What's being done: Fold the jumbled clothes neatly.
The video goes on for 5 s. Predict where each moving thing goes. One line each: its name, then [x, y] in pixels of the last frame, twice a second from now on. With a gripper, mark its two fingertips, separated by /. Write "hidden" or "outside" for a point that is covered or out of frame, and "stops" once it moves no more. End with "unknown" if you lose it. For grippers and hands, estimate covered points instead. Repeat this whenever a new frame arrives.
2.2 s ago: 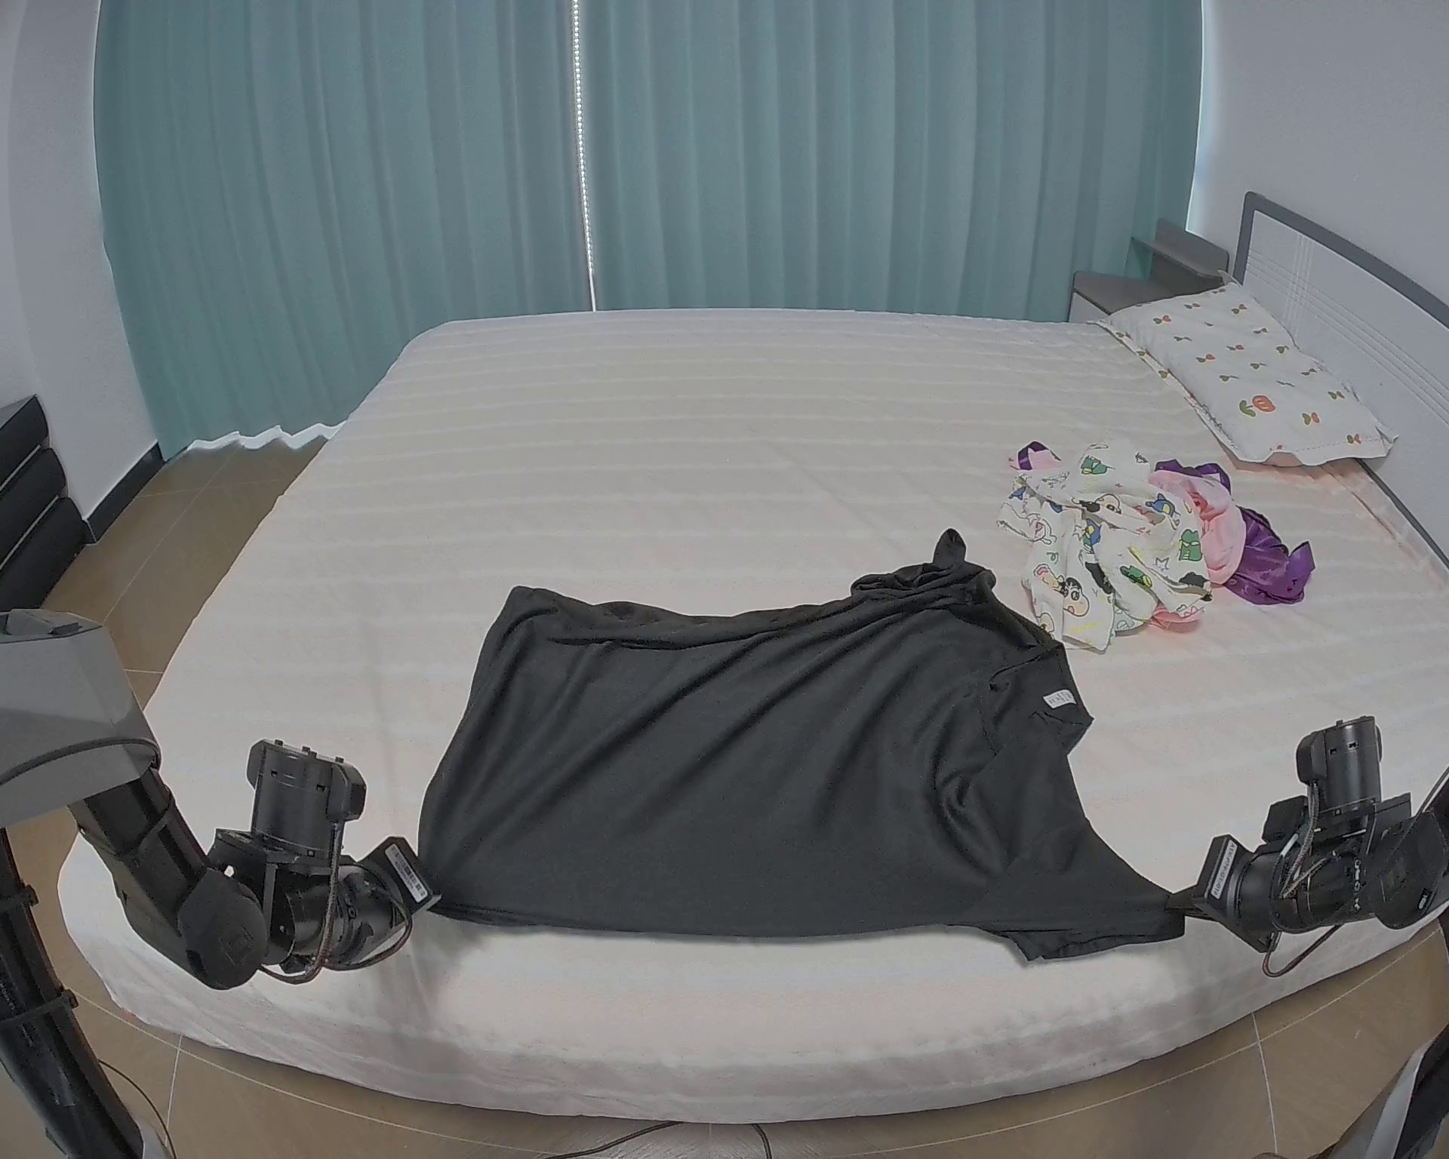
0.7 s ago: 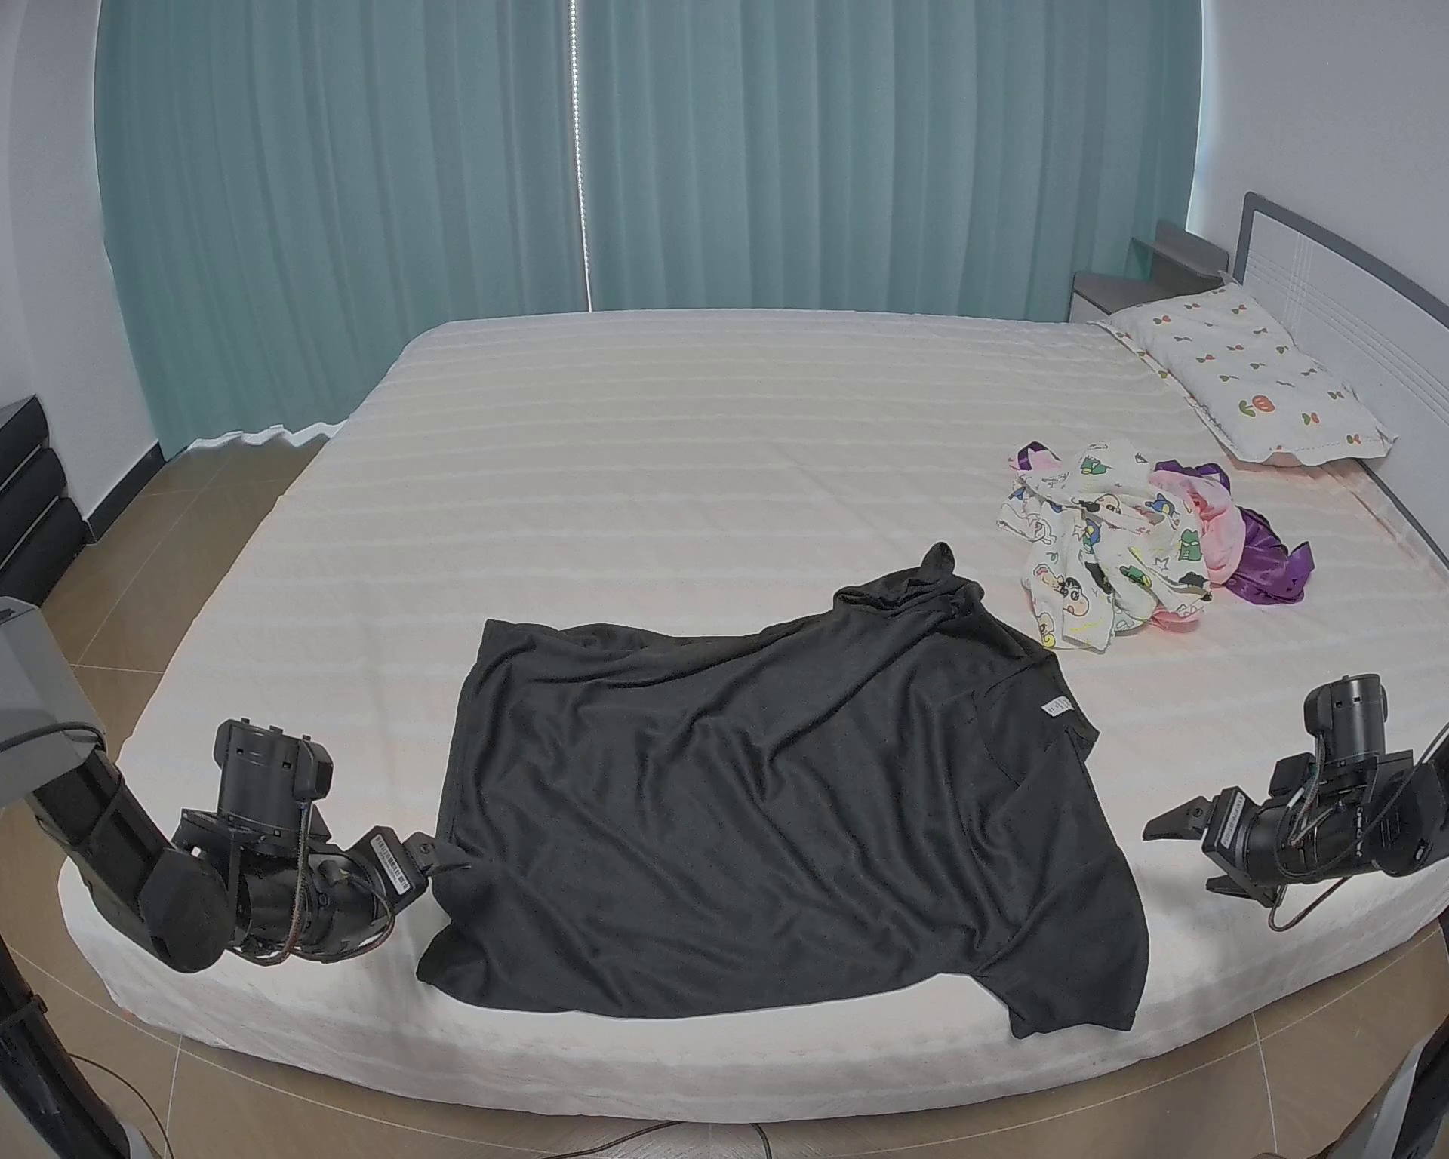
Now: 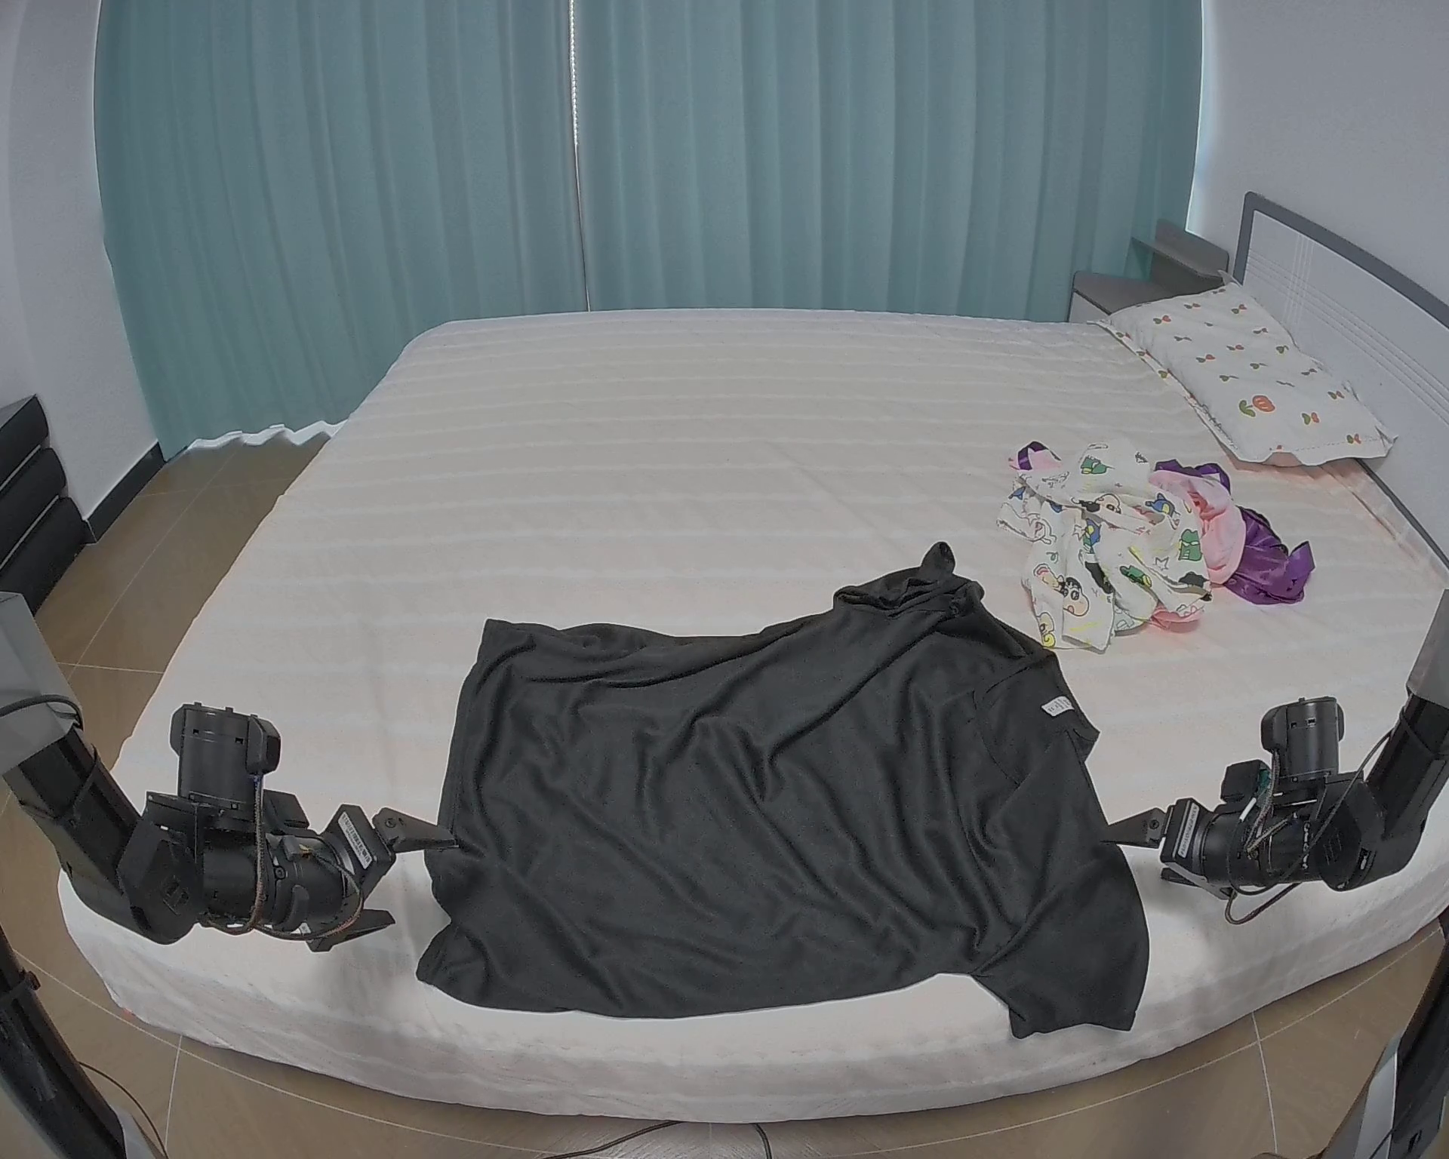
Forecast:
black T-shirt: [786, 808] [786, 808] [786, 808] [786, 808] [777, 815] [777, 815] [777, 815] [780, 860] [787, 881] [795, 892] [799, 899]
robot's left gripper: [392, 915]/[450, 840] [391, 928]/[452, 857] [410, 968]/[484, 909] [444, 985]/[452, 981] [411, 1019]/[416, 1017] [379, 1013]/[443, 994] [357, 929]/[430, 867] [355, 905]/[426, 840] [346, 891]/[413, 819] [359, 835]/[422, 760] [411, 736]/[471, 663]
robot's right gripper: [1107, 830]/[1167, 867] [1116, 850]/[1170, 896] [1132, 837]/[1174, 895] [1130, 861]/[1172, 919] stops

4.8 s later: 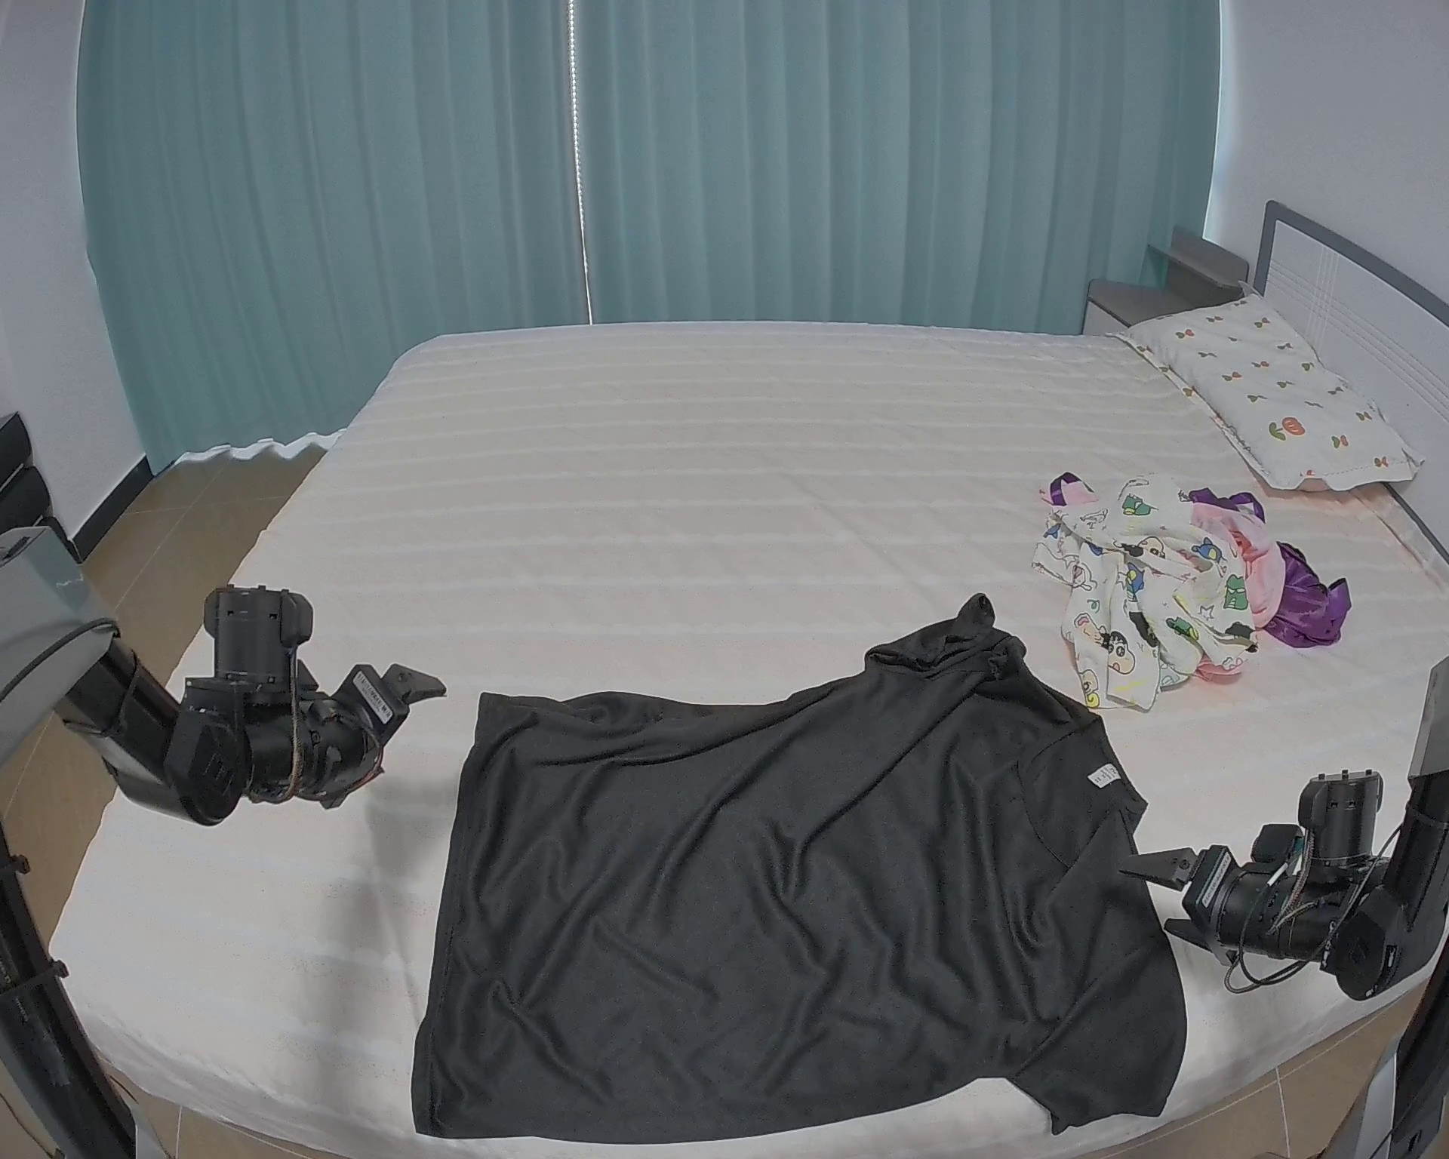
robot's left gripper: [382, 768]/[443, 692] [451, 728]/[513, 662] [485, 721]/[538, 674] [475, 682]/[480, 678] [453, 648]/[458, 644] [429, 630]/[433, 626] [428, 635]/[432, 631] stops
robot's right gripper: [1128, 862]/[1170, 918] [1126, 863]/[1169, 920] [1129, 859]/[1171, 914] [1116, 790]/[1160, 843] [1060, 643]/[1114, 701] [970, 568]/[1023, 637] [992, 592]/[1053, 640] [981, 620]/[1035, 650] [1028, 612]/[1031, 614] [984, 605]/[1050, 639] [960, 630]/[1030, 654]

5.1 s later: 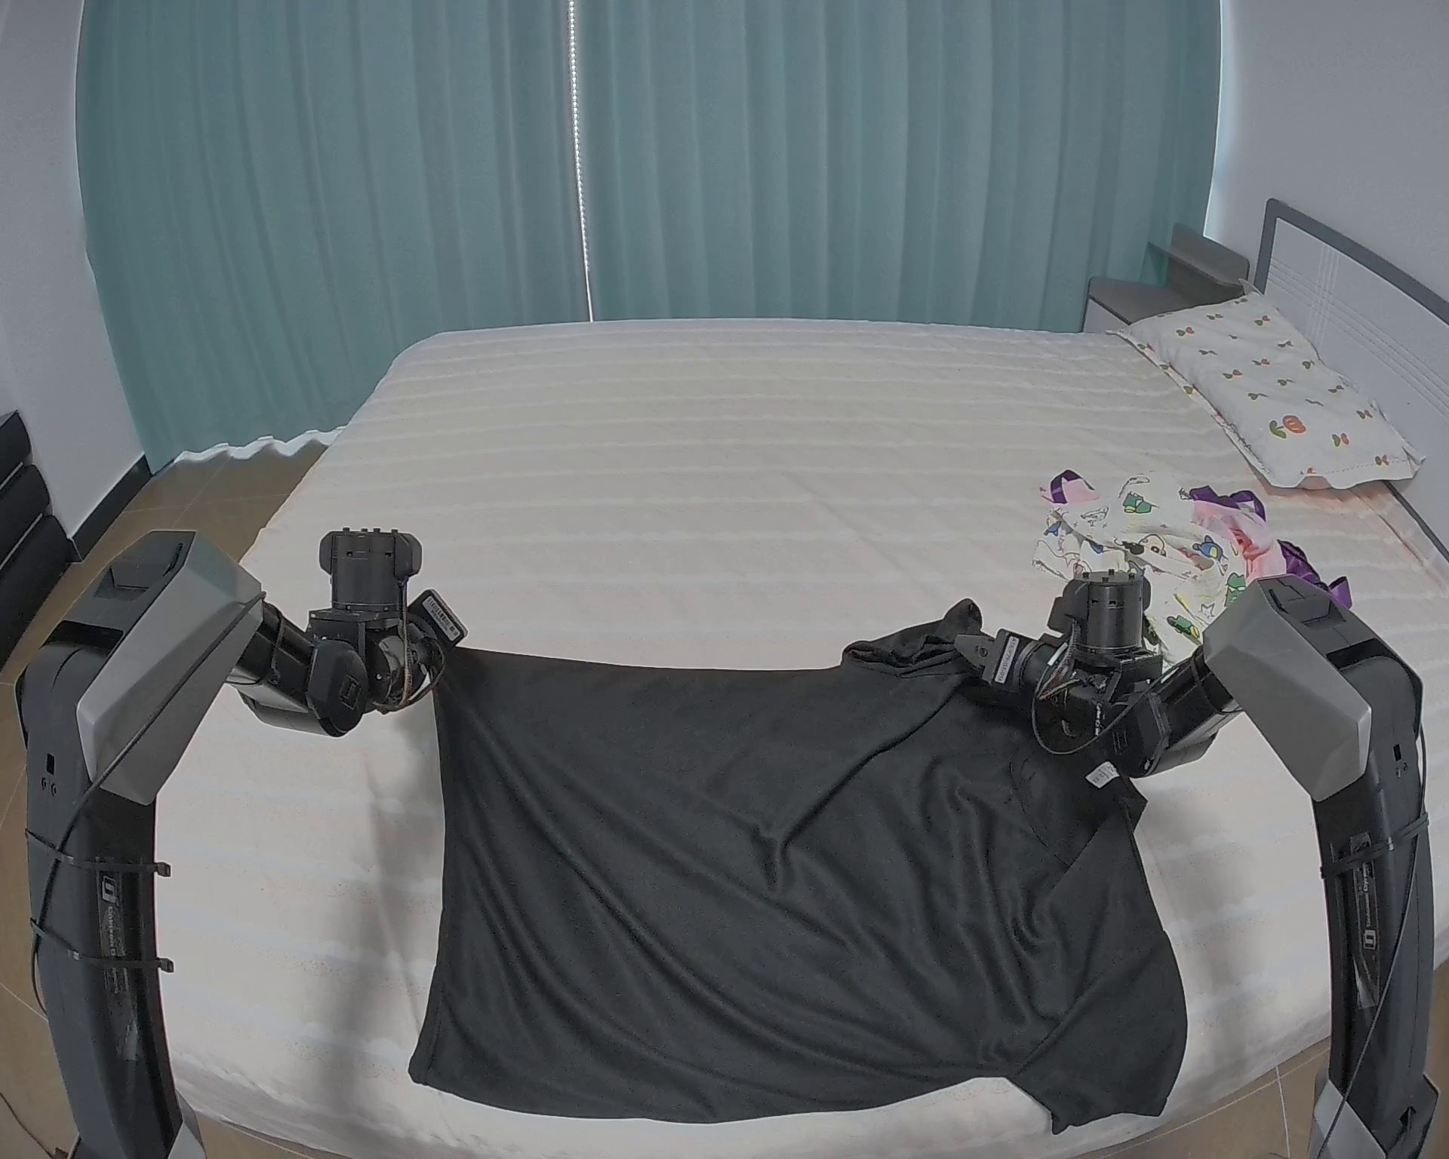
black T-shirt: [788, 874] [779, 860] [774, 860] [774, 860] [774, 860] [774, 840] [772, 819] [775, 822] [777, 833] [777, 833] [778, 793]
robot's left gripper: [427, 642]/[431, 638] [420, 602]/[424, 598] [418, 622]/[423, 618] [420, 627]/[425, 623] [419, 624]/[424, 621] [417, 616]/[421, 612] [419, 574]/[423, 570] [423, 607]/[427, 603] [410, 640]/[478, 589] [383, 664]/[455, 608] [354, 815]/[430, 756]
robot's right gripper: [963, 634]/[1026, 656] [1047, 589]/[1050, 591] [979, 606]/[1037, 637] [941, 629]/[1012, 656] [986, 654]/[990, 655] [1048, 607]/[1052, 609] [1073, 560]/[1077, 562] [1052, 556]/[1056, 558] [1020, 572]/[1084, 612] [1061, 601]/[1127, 648] [1104, 717]/[1165, 776]

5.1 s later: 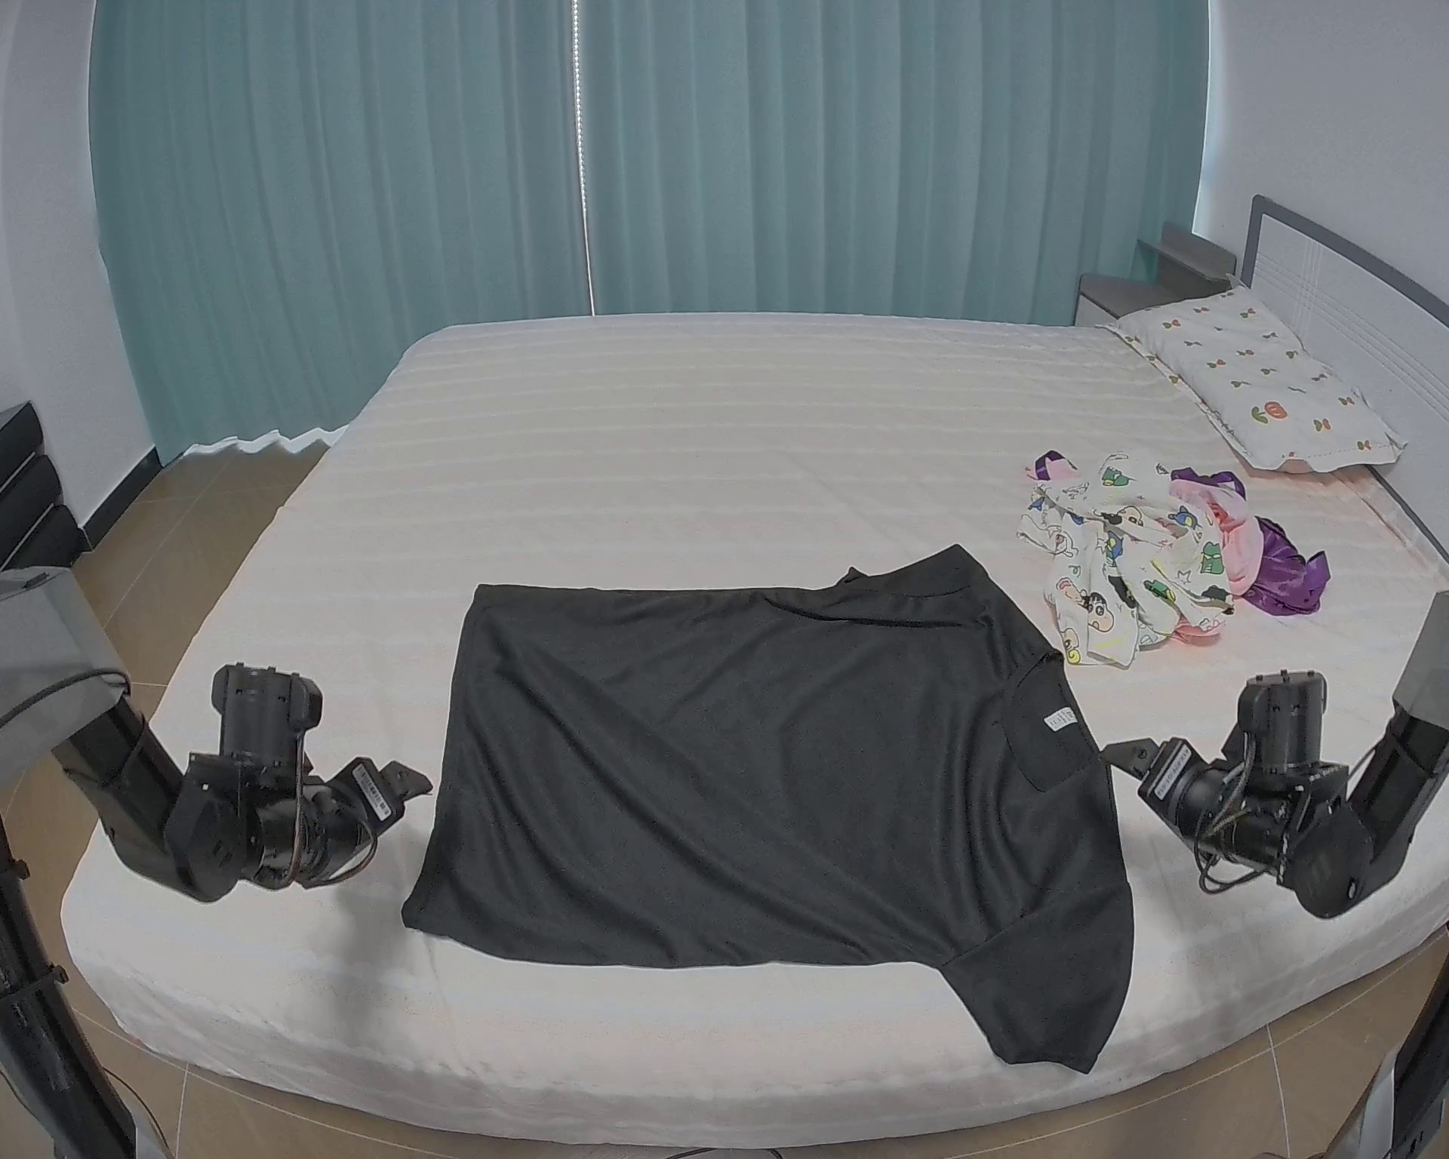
robot's left gripper: [353, 845]/[428, 785] [384, 933]/[454, 867] [416, 921]/[439, 898] [406, 962]/[410, 959] [381, 982]/[385, 978] [386, 976]/[391, 973] [390, 983]/[394, 979] [392, 1018]/[397, 1015] [389, 1025]/[394, 1022] [393, 1009]/[397, 1006] [391, 988]/[396, 984]
robot's right gripper: [1109, 746]/[1168, 807] [1120, 812]/[1172, 878] [1119, 821]/[1172, 887] [1110, 860]/[1166, 916] [1103, 888]/[1159, 939] [1083, 848]/[1137, 901] [1112, 838]/[1115, 841] [1139, 846]/[1142, 848] [1149, 826]/[1152, 828] [1114, 806]/[1155, 832] [1100, 887]/[1162, 920]

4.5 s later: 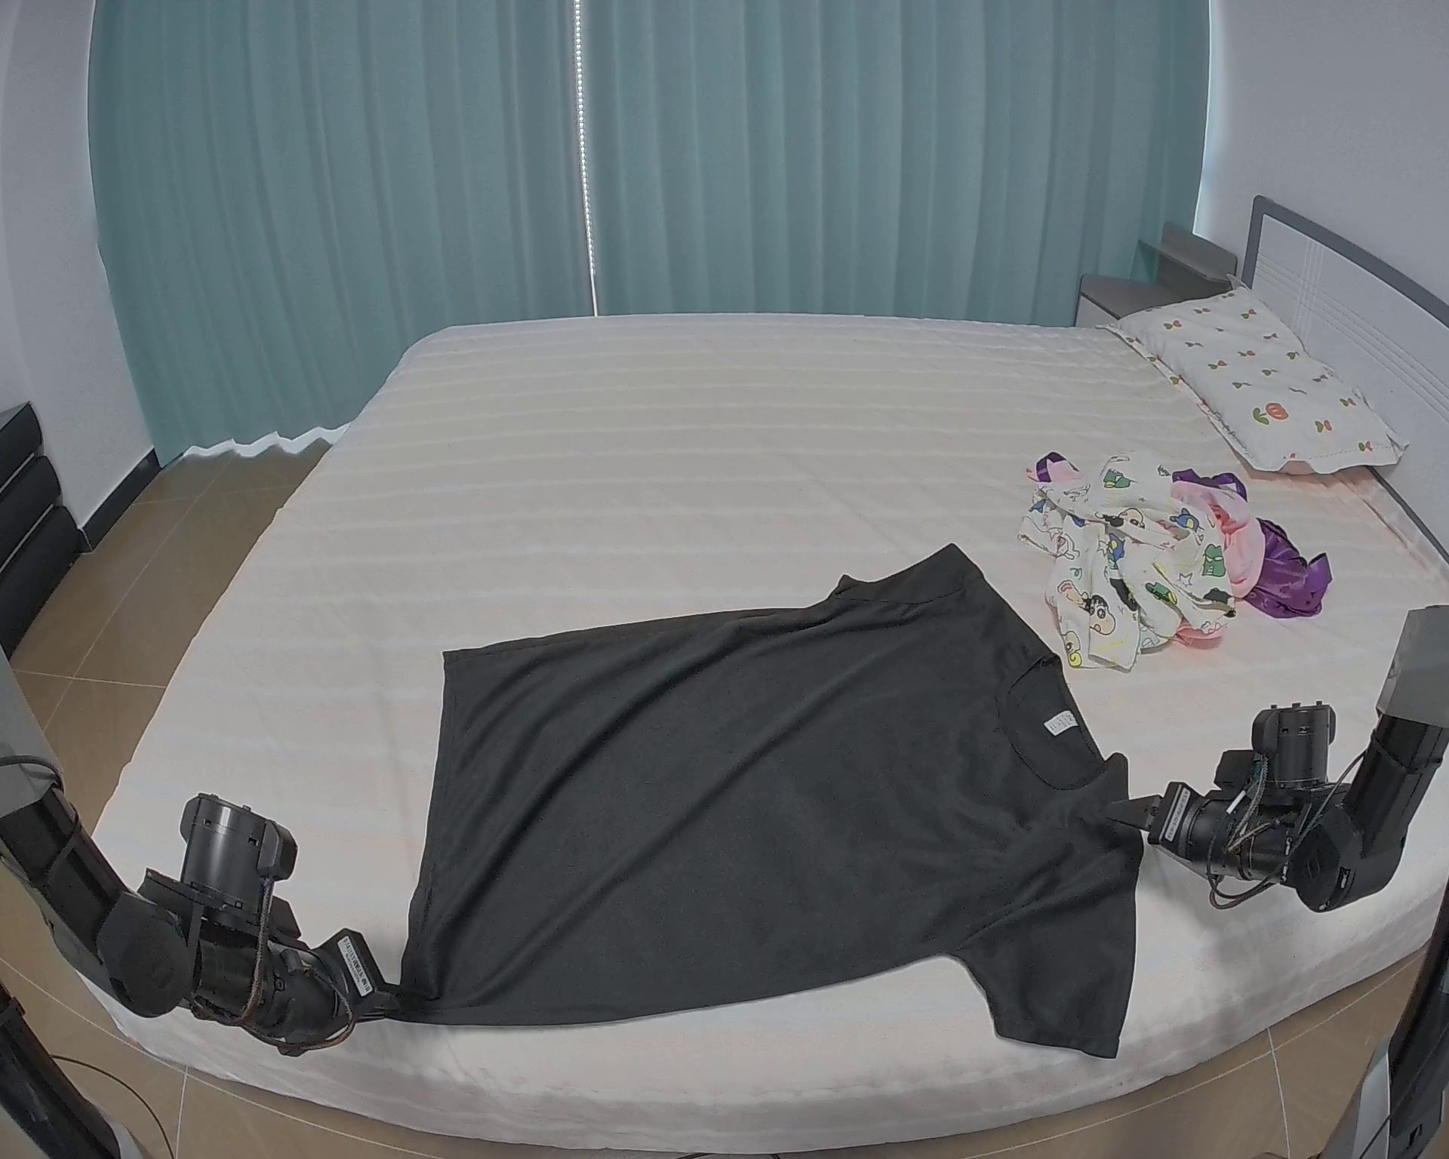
black T-shirt: [770, 806] [770, 805] [770, 804] [770, 798] [770, 797] [770, 797] [770, 797] [776, 805] [782, 822] [783, 844] [781, 864]
robot's left gripper: [393, 1009]/[397, 1006] [391, 988]/[396, 984] [390, 984]/[395, 981] [388, 984]/[393, 980] [393, 984]/[397, 980] [393, 981]/[397, 977] [392, 981]/[397, 977] [391, 983]/[396, 979] [366, 995]/[371, 992] [370, 1047]/[375, 1045] [375, 1086]/[381, 1085]
robot's right gripper: [1114, 806]/[1155, 832] [1100, 887]/[1162, 920] [1092, 904]/[1116, 914] [1106, 870]/[1109, 871] [1075, 839]/[1132, 866] [1087, 921]/[1145, 950] [1066, 938]/[1115, 958] [1115, 983]/[1119, 984] [1156, 1009]/[1160, 1011] [1190, 1007]/[1193, 1007] [1203, 1015]/[1206, 1016]

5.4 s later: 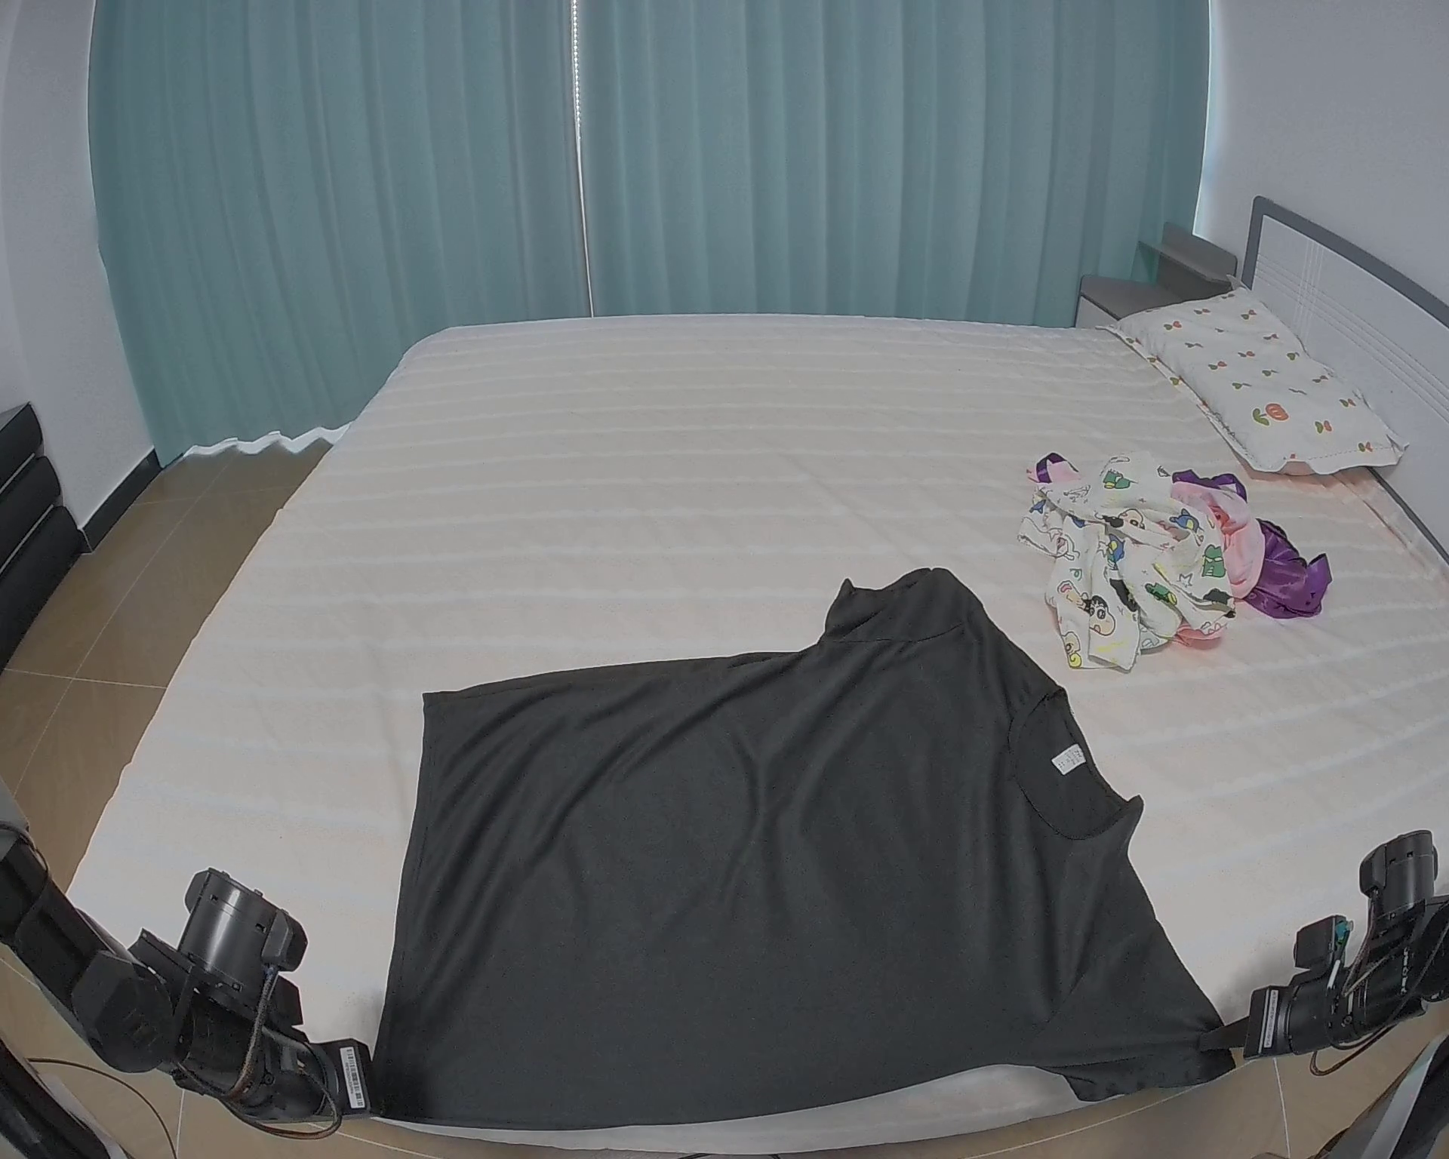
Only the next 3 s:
black T-shirt: [779, 881] [781, 843] [783, 810] [783, 803] stops
robot's left gripper: [372, 1105]/[379, 1104] [375, 1082]/[381, 1081] [350, 930]/[355, 926] [323, 882]/[328, 878] [338, 897]/[343, 893] [364, 850]/[369, 846] [369, 856]/[374, 852]
robot's right gripper: [1206, 1038]/[1209, 1038] [1209, 1004]/[1212, 1004] [1225, 872]/[1227, 873] [1215, 853]/[1218, 854] [1210, 854]/[1213, 856] [1183, 810]/[1185, 812] [1173, 760]/[1175, 762]

